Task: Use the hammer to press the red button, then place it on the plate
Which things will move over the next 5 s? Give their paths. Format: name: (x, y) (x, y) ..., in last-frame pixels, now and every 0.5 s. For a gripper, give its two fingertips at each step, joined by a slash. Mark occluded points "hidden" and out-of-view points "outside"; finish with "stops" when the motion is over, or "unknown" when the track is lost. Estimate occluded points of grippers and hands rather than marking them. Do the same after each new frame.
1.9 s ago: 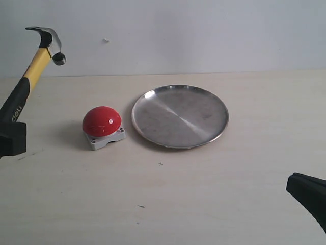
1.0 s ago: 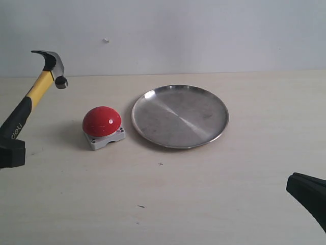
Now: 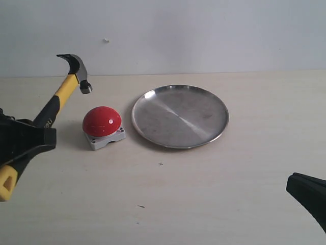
yellow and black claw hammer: (43, 122) (64, 128) (44, 117) (14, 91) (12, 71) (50, 133) (60, 127) (57, 87) (80, 80) (102, 74) (149, 75)
robot's left gripper: (42, 143)/(56, 142) (63, 146)/(76, 146) (49, 134)/(63, 135) (0, 116)/(16, 118) outside (43, 152)/(58, 153) (54, 145)/(68, 146) (51, 107)/(65, 107) (60, 165)/(74, 167) (85, 91)/(99, 89) (152, 106)/(162, 102)

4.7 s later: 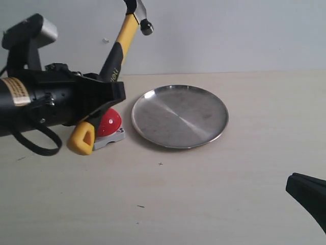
yellow and black claw hammer: (111, 71) (174, 78) (181, 85) (180, 95) (176, 93) (176, 98) (177, 97) (178, 99) (178, 101) (182, 105) (185, 107)
robot's left gripper: (112, 96)/(125, 94) (180, 100)/(189, 94) (186, 100)/(193, 92) (185, 111)/(192, 104) (181, 109)/(189, 102) (180, 110)/(188, 104) (179, 108)/(187, 101) (180, 115)/(188, 109) (180, 116)/(188, 110) (183, 115)/(198, 103) (201, 98)/(204, 96)

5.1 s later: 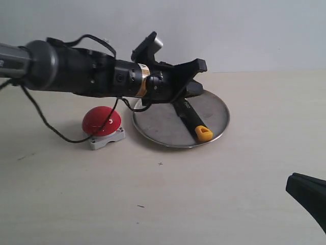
robot's left gripper: (201, 91)/(202, 91) (142, 88)/(142, 88) (61, 44)/(62, 44) outside outside outside stops
robot's right gripper: (285, 180)/(285, 180) (285, 180)/(285, 180) (285, 180)/(285, 180) (285, 180)/(285, 180) (285, 180)/(285, 180) (285, 180)/(285, 180) (325, 155)/(325, 155) outside outside outside outside

